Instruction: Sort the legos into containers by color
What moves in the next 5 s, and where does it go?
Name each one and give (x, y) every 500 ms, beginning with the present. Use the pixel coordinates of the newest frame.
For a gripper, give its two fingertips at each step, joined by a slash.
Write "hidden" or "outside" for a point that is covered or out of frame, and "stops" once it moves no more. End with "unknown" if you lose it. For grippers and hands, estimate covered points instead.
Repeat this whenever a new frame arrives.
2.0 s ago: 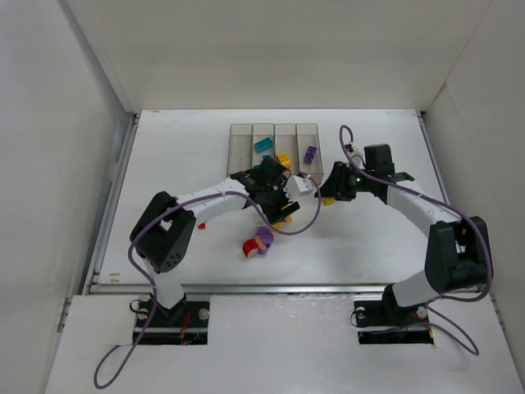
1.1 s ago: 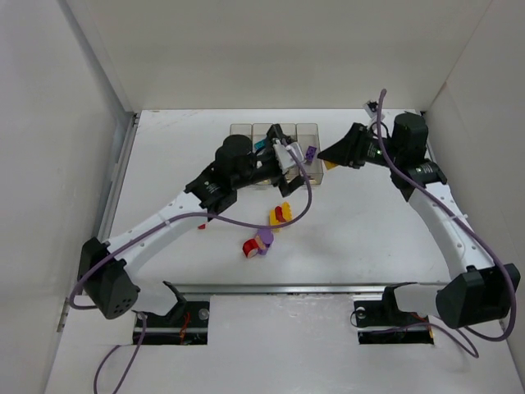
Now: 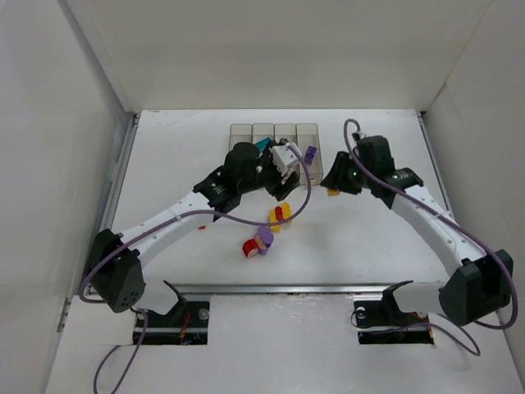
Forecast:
square yellow brick: (333, 190) (322, 229) (322, 230) (322, 230) (322, 230) (321, 232) (320, 233) (320, 233) (319, 228) (313, 198) (312, 189)
small orange-yellow lego piece: hidden hidden (322, 222) (322, 223) (322, 224) (323, 224) (324, 225) (324, 226) (322, 222) (318, 193) (314, 184)
robot's left gripper: (288, 164)/(300, 182) (275, 164)/(289, 182) (274, 162)/(288, 180) (274, 164)/(287, 182) (273, 163)/(287, 181) (273, 163)/(287, 181) (273, 165)/(286, 183) (273, 165)/(286, 183) (273, 165)/(286, 183) (286, 176)/(293, 209) (306, 174)/(305, 209)
robot's right gripper: (322, 183)/(332, 185) (313, 227)/(324, 227) (309, 225)/(329, 226) (318, 218)/(327, 218) (320, 220)/(325, 220) (317, 222)/(328, 221) (319, 220)/(327, 220) (320, 225)/(330, 225) (321, 225)/(325, 225) (317, 190)/(321, 190) (311, 178)/(314, 179)

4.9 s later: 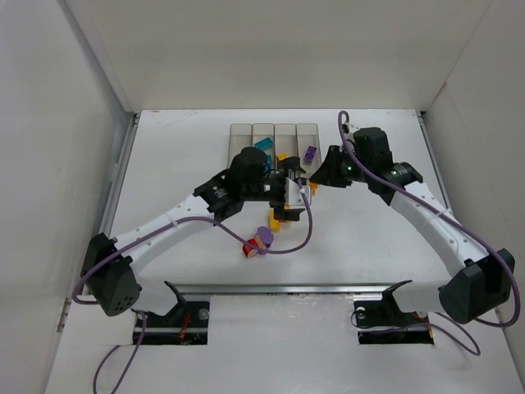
square yellow brick: (312, 189) hidden hidden (317, 191) (341, 189) (343, 188) stops
small orange-yellow lego piece: (314, 184) hidden hidden hidden hidden hidden (285, 174) stops
robot's left gripper: (306, 172)/(305, 208) (308, 184)/(307, 200) (307, 181)/(307, 200) (302, 175)/(304, 204) (273, 159)/(285, 183) (253, 160)/(271, 180) (246, 160)/(265, 179) (246, 164)/(265, 182) (243, 164)/(262, 182) (241, 161)/(261, 179) (241, 160)/(260, 179)
robot's right gripper: (311, 179)/(314, 179) (309, 178)/(312, 179) (308, 178)/(311, 178) (308, 178)/(311, 178) (302, 173)/(305, 173) (281, 147)/(284, 147) (275, 142)/(294, 143) (337, 162)/(364, 162) (338, 193)/(361, 182) (338, 186)/(348, 180) (338, 189)/(352, 182)

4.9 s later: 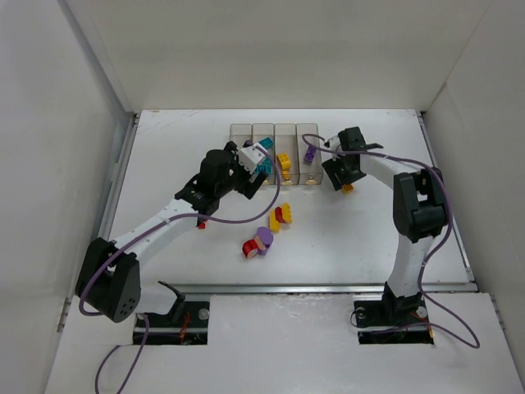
square yellow brick: (347, 188) hidden hidden hidden (292, 173) (292, 173) (292, 173) (292, 173) (292, 173) hidden hidden
rounded yellow brick: (286, 213) (286, 213) (286, 213) (286, 213) (286, 213) (286, 213) (286, 213) (287, 213) (287, 213) (288, 205) (293, 185)
rectangular red brick: (280, 214) (280, 214) (280, 214) (280, 214) (280, 214) (280, 214) (280, 214) (280, 214) (280, 214) (281, 207) (285, 188)
long yellow brick: (274, 221) (274, 221) (274, 221) (274, 221) (274, 221) (274, 221) (274, 221) (274, 221) (274, 221) (276, 214) (281, 197)
robot's left gripper: (241, 160)/(260, 179) (240, 160)/(260, 178) (240, 160)/(262, 180) (236, 168)/(258, 187) (238, 167)/(259, 188) (261, 190)/(268, 219) (280, 199)/(277, 227) (280, 200)/(282, 222) (280, 207)/(281, 218) (280, 207)/(281, 215) (284, 181)/(286, 190)
robot's right gripper: (336, 189)/(351, 181) (351, 187)/(359, 184) (299, 131)/(308, 127) (275, 155)/(282, 152) (275, 148)/(292, 142) (290, 130)/(310, 123) (299, 159)/(319, 152) (301, 159)/(321, 151) (301, 159)/(321, 151) (305, 163)/(327, 157) (293, 177)/(311, 173)

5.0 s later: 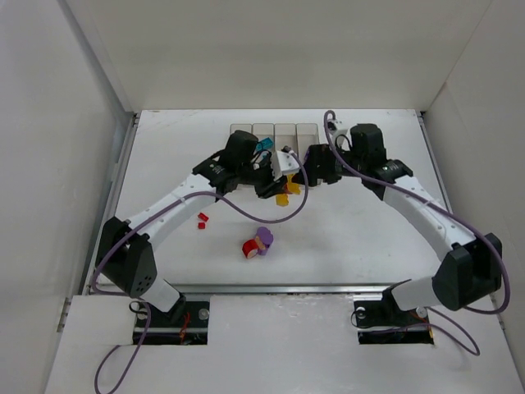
rounded yellow brick: (293, 185) (293, 181) (293, 180) (308, 173) (292, 131) (284, 147) (290, 145) (290, 145) (290, 145) hidden hidden
rectangular red brick: (285, 187) (286, 184) (286, 184) (279, 194) (267, 204) (256, 200) (259, 190) (267, 163) (272, 144) stops
long yellow brick: (281, 196) (282, 194) (282, 193) (274, 203) (261, 214) (252, 210) (256, 202) (266, 174) (272, 156) (272, 154) hidden
robot's left gripper: (284, 181)/(286, 190) (284, 178)/(287, 187) (282, 176)/(285, 185) (271, 191)/(274, 200) (261, 200)/(264, 208) (249, 196)/(254, 203) (251, 190)/(256, 197) (263, 150)/(270, 154) (264, 143)/(272, 147) stops
robot's right gripper: (292, 179)/(309, 175) (285, 181)/(298, 180) (287, 179)/(293, 179) (312, 173)/(318, 173) (288, 134)/(296, 134) (276, 143)/(291, 145) (283, 143)/(304, 144) (307, 150)/(332, 146) (271, 165)/(287, 156) (264, 160)/(279, 154) (264, 156)/(271, 154)

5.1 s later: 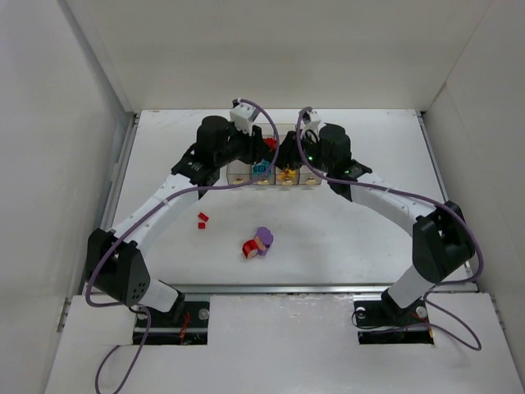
rectangular red brick: (270, 144) (266, 136) (250, 141) hidden hidden (242, 172) stops
long yellow brick: hidden (256, 165) (275, 143) (285, 142) (290, 153) (291, 156) hidden (291, 156) hidden hidden hidden
robot's left gripper: (261, 142)/(269, 146) (259, 135)/(267, 139) (235, 133)/(244, 135) (230, 153)/(238, 155) (228, 156)/(240, 160) (224, 155)/(246, 161) (190, 150)/(218, 161) (195, 195)/(217, 212) (214, 195)/(206, 219) (202, 205)/(191, 224) (205, 209)/(198, 222)
robot's right gripper: (264, 156)/(270, 154) (254, 170)/(261, 168) (273, 147)/(282, 147) (286, 140)/(294, 141) (280, 139)/(298, 140) (280, 129)/(299, 130) (285, 141)/(305, 137) (279, 162)/(298, 157) (282, 172)/(300, 166) (284, 175)/(303, 169) (282, 177)/(301, 171)

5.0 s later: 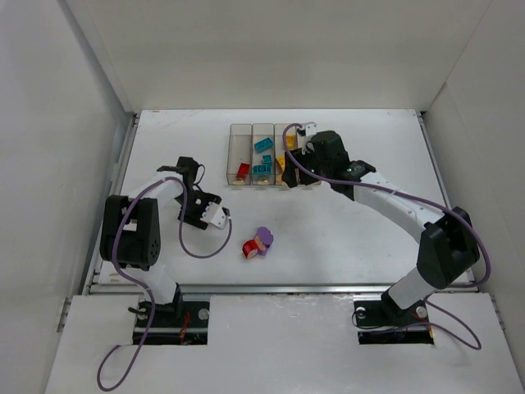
small oblong red lego piece: hidden hidden (232, 148) (241, 139) hidden (242, 150) stops
robot's left gripper: (205, 209)/(197, 223) (205, 213)/(202, 217) (225, 169)/(225, 174) (244, 142)/(248, 143) (230, 142)/(246, 146) (207, 137)/(232, 150) (196, 208)/(196, 231) (202, 215)/(199, 232) (205, 220)/(205, 229) (207, 210)/(207, 214) (236, 136)/(239, 138)
robot's right gripper: (282, 178)/(301, 171) (282, 177)/(301, 171) (284, 176)/(303, 171) (287, 172)/(307, 168) (288, 170)/(308, 167) (290, 175)/(311, 171) (290, 178)/(311, 174) (292, 181)/(312, 178) (291, 180)/(312, 177) (291, 180)/(312, 177) (291, 175)/(312, 172)

